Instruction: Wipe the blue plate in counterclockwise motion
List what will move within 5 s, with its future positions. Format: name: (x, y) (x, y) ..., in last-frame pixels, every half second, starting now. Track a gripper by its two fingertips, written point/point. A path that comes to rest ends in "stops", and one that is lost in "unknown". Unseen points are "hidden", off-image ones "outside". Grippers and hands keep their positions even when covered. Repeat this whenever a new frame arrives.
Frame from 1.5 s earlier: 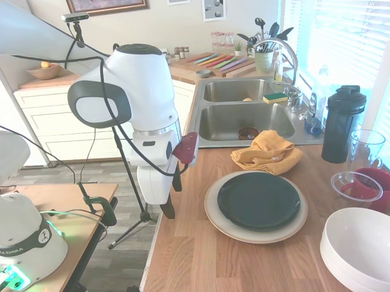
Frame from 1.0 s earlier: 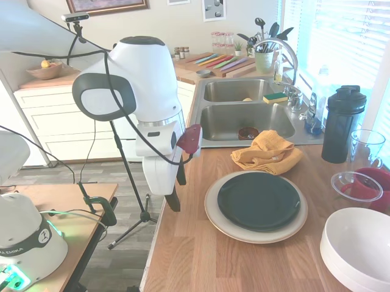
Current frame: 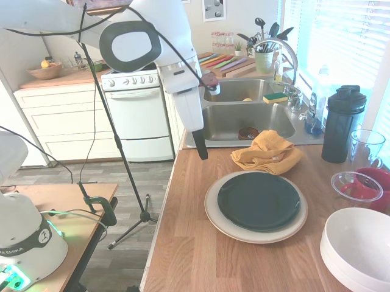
gripper: (204, 158)/(202, 142) (219, 128)/(212, 118) (230, 114)/(220, 108) (229, 112)/(218, 108) (238, 121)/(226, 117) (246, 136)/(235, 132) (260, 147)/(251, 145) (272, 148)/(264, 147) (273, 148)/(266, 148) (272, 150)/(266, 150) (269, 151)/(267, 150)

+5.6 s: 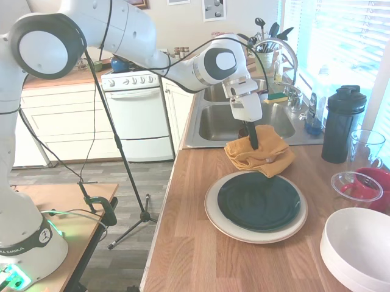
orange towel: (260, 151) (256, 147) (257, 145) (268, 161) (281, 183) (281, 199) (248, 188) (237, 183) (247, 195) (254, 196) (248, 194)
gripper: (257, 144)/(257, 144) (255, 134)/(254, 134) (257, 131)/(257, 130) (267, 146)/(267, 146) (287, 169)/(287, 168) (290, 188)/(289, 187) (247, 177)/(247, 176) (236, 171)/(235, 170) (247, 190)/(247, 189) (255, 183)/(255, 182) (252, 177)/(252, 177)

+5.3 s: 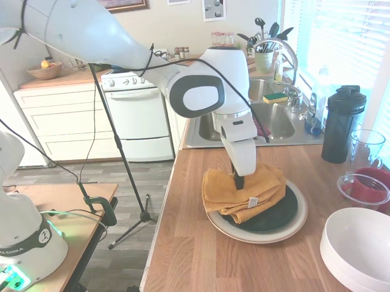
orange towel: (243, 192) (240, 203) (250, 211) (260, 198) (251, 190) (239, 195) (241, 205) (255, 199) (254, 188) (238, 192) (236, 195)
dark blue plate: (257, 201) (258, 205) (263, 207) (264, 202) (260, 200) stops
gripper: (239, 185)/(239, 185) (235, 202)/(235, 201) (247, 211)/(247, 210) (258, 193)/(258, 192) (253, 179)/(253, 179) (234, 188)/(234, 188) (234, 204)/(234, 203) (255, 196)/(255, 195) (255, 177)/(255, 177) (231, 183)/(231, 182) (232, 203)/(232, 202)

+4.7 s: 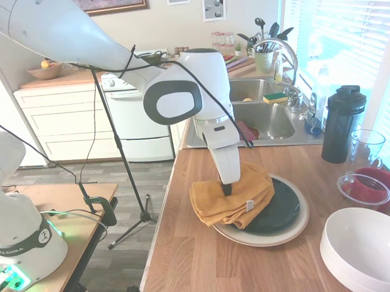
orange towel: (232, 195) (237, 195) (243, 196) (244, 196) (231, 203) (236, 239) (249, 287) (257, 288) (255, 280) (251, 270) (250, 268)
gripper: (228, 190)/(228, 189) (238, 202)/(238, 202) (245, 183)/(245, 183) (240, 187)/(240, 187) (227, 188)/(227, 188) (236, 227)/(236, 226) (255, 289)/(255, 287) (266, 287)/(266, 285) (247, 242)/(247, 241) (247, 260)/(247, 259) (247, 258)/(247, 257)

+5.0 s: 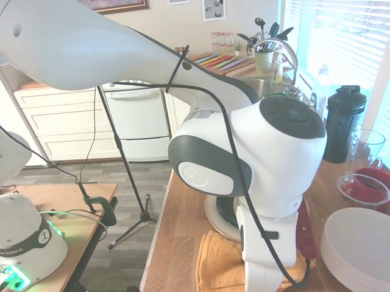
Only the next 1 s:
gripper: (247, 258)/(247, 257) (248, 268)/(248, 251) (251, 277)/(251, 247)

